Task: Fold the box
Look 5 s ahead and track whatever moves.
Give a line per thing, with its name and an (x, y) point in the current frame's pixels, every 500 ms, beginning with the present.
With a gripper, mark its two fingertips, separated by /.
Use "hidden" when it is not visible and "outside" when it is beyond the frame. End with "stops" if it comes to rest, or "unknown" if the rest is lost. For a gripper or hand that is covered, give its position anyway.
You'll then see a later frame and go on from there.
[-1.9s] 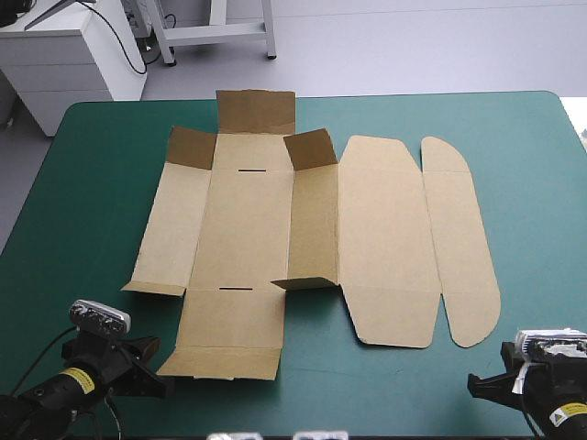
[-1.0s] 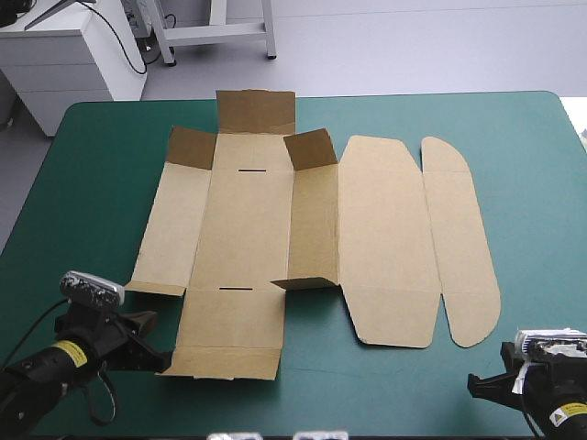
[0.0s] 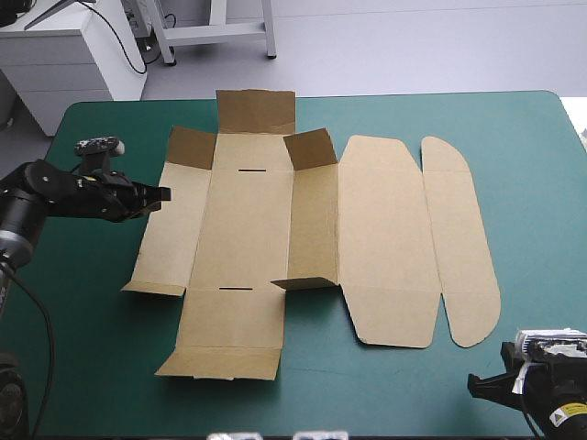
brown cardboard box: (311, 238) (311, 238) (311, 238) (311, 238) (312, 238) (311, 238) (325, 254) (342, 273) (353, 287) (362, 298) (365, 304)
left gripper: (171, 193)/(160, 205) (132, 209)/(129, 227) (139, 225)/(134, 231) (163, 244)/(152, 256) (182, 238)/(178, 243) (182, 241)/(179, 245) (213, 223)/(210, 221) (249, 202)/(244, 195) (276, 187)/(274, 187) (300, 174)/(300, 188) (313, 180)/(315, 197)
right gripper: (470, 379)/(504, 346) (470, 379)/(504, 346) (470, 379)/(504, 346) (470, 379)/(504, 346) (470, 379)/(504, 346) (470, 379)/(504, 346) (470, 379)/(504, 346) (470, 379)/(504, 346) (476, 352)/(511, 321) (486, 312)/(522, 285) (490, 251)/(526, 231)

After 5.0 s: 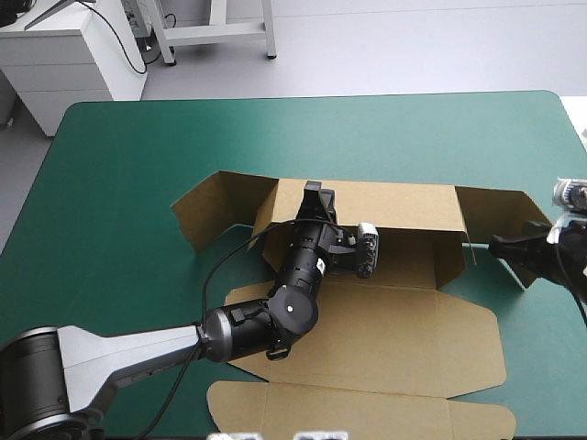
brown cardboard box: (365, 304) (367, 304) (366, 303) (356, 305) (352, 306) (352, 304) (352, 304) (352, 304) (356, 306) (366, 307) (371, 303)
left gripper: (313, 182)/(316, 199) (314, 182)/(315, 199) (311, 181)/(314, 196) (311, 181)/(314, 196) (314, 181)/(316, 196) (318, 182)/(320, 197) (319, 182)/(321, 198) (320, 183)/(321, 198) (323, 185)/(324, 199) (332, 190)/(331, 204) (345, 202)/(341, 217)
right gripper: (490, 244)/(526, 225) (469, 170)/(503, 170) (463, 167)/(492, 182) (457, 200)/(482, 213) (444, 241)/(469, 237) (440, 268)/(458, 246) (436, 273)/(444, 249) (433, 277)/(431, 251) (434, 264)/(441, 239) (436, 249)/(449, 231) (436, 232)/(449, 226)

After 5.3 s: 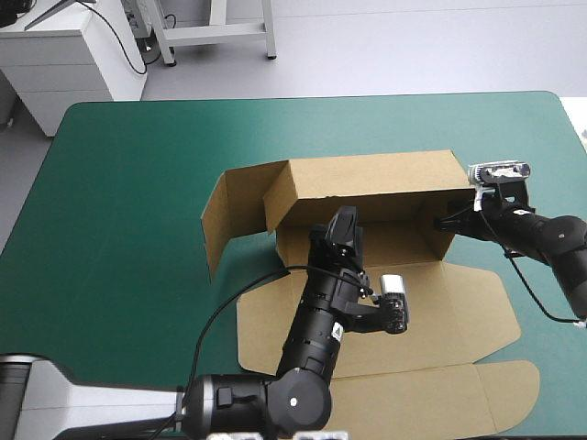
brown cardboard box: (367, 298) (343, 289) (319, 281) (316, 289) (314, 287) (312, 282) (312, 282) (317, 285) (331, 255) (333, 235) (324, 237)
left gripper: (348, 208)/(345, 225) (237, 175)/(234, 187) (129, 143)/(126, 151) (124, 184)/(121, 191) (124, 201)/(121, 207) (126, 203)/(124, 209) (128, 203)/(126, 209) (127, 202)/(125, 208) (116, 181)/(118, 190) (119, 166)/(122, 177) (134, 165)/(135, 175)
right gripper: (435, 224)/(446, 222) (409, 199)/(422, 199) (384, 174)/(398, 176) (370, 177)/(383, 183) (364, 158)/(383, 168) (363, 139)/(389, 152) (364, 163)/(386, 175) (371, 186)/(384, 195) (399, 148)/(411, 160) (419, 130)/(431, 141) (424, 143)/(436, 148)

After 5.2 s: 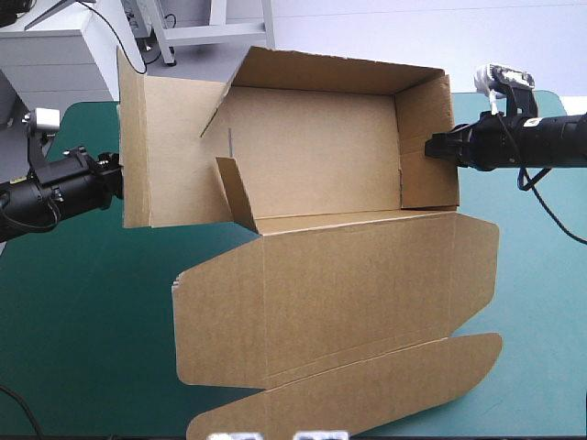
brown cardboard box: (321, 238) (300, 247) (285, 252) (279, 254) (285, 259) (293, 269) (294, 282) (291, 295) (290, 305) (296, 310) (298, 313)
left gripper: (139, 165)/(140, 174) (169, 178)/(169, 184) (169, 183)/(169, 190) (174, 193)/(175, 200) (197, 197)/(186, 203) (202, 208)/(188, 219) (208, 212)/(194, 223) (216, 213)/(204, 220) (224, 215)/(213, 218) (232, 218)/(223, 221) (238, 224)/(226, 225)
right gripper: (426, 148)/(437, 150) (372, 151)/(384, 153) (348, 154)/(362, 155) (339, 155)/(353, 157) (329, 161)/(343, 162) (318, 173)/(334, 173) (327, 190)/(343, 191) (347, 209)/(362, 212) (362, 222)/(376, 227) (366, 216)/(379, 223) (367, 220)/(385, 222)

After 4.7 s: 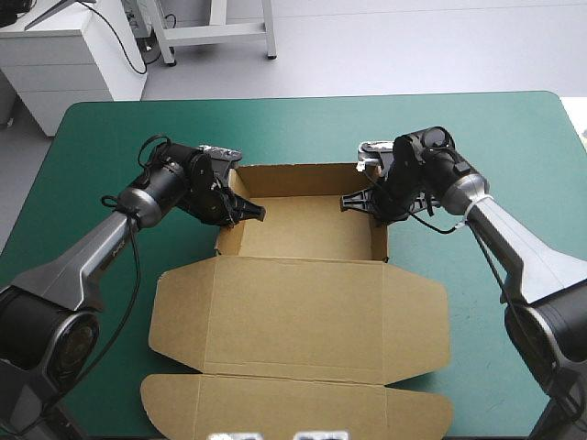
brown cardboard box: (299, 312) (298, 313) (298, 313) (298, 313) (298, 313) (298, 313) (308, 307) (332, 293) (355, 279) (410, 260) (493, 250)
left gripper: (235, 220)/(227, 223) (240, 226)/(226, 226) (254, 215)/(227, 212) (234, 169)/(208, 168) (200, 176)/(173, 168) (166, 270)/(138, 245) (158, 340)/(132, 305) (155, 358)/(131, 320) (153, 376)/(130, 336) (151, 386)/(129, 345) (151, 387)/(129, 346)
right gripper: (368, 214)/(380, 221) (366, 223)/(388, 222) (367, 208)/(392, 205) (366, 195)/(389, 194) (370, 198)/(392, 198) (374, 215)/(397, 212) (380, 213)/(402, 211) (401, 203)/(418, 201) (421, 193)/(433, 191) (487, 187)/(495, 187) (584, 198)/(585, 198)

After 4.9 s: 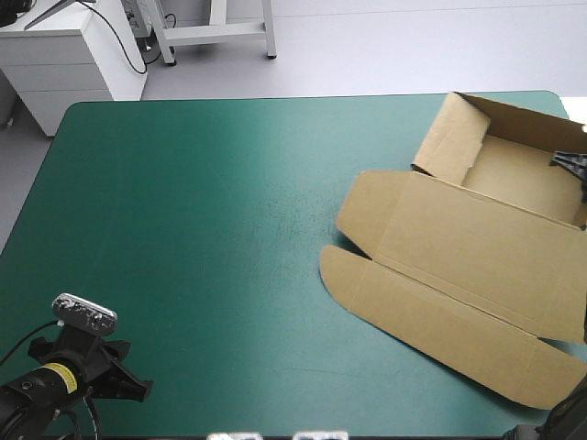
brown cardboard box: (485, 249) (511, 251) (511, 263) stops
left gripper: (151, 386)/(129, 345) (150, 389)/(128, 349) (149, 395)/(124, 358) (148, 397)/(123, 360) (148, 397)/(123, 361) (142, 399)/(120, 356) (133, 413)/(115, 360) (143, 419)/(126, 369) stops
right gripper: (584, 198)/(585, 198) outside outside outside (538, 165)/(559, 188) (483, 282)/(510, 263) (472, 364)/(502, 335) (463, 389)/(491, 356) stops

